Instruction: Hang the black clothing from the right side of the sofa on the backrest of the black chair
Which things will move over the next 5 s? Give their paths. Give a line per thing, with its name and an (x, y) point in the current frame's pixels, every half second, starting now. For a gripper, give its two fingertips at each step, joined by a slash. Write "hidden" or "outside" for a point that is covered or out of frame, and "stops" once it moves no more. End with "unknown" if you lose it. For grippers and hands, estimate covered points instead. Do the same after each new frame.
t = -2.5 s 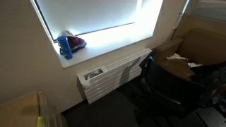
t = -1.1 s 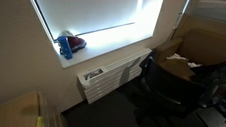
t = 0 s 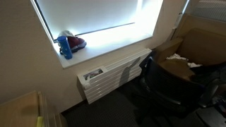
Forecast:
black clothing: (210, 69) (210, 69) (213, 66) (218, 60) (211, 50) (194, 39) (177, 27) (180, 29) (168, 34) (164, 34) (161, 36)
gripper: outside outside outside outside outside outside outside outside (175, 13)/(174, 12) (177, 5)/(176, 4) (169, 19)/(168, 19)

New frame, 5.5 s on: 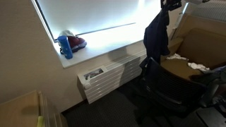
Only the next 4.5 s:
black clothing: (156, 38) (156, 45) (161, 59) (160, 64) (157, 65) (156, 63) (157, 63) (157, 63) (158, 63) (157, 71)
gripper: (162, 14)/(161, 13) (161, 24)/(160, 24) (166, 42)/(165, 42) (157, 50)/(155, 50) (146, 51)/(146, 51) (150, 46)/(150, 46) (161, 35)/(160, 34) (164, 32)/(164, 31) (150, 48)/(150, 48) (145, 51)/(143, 48)

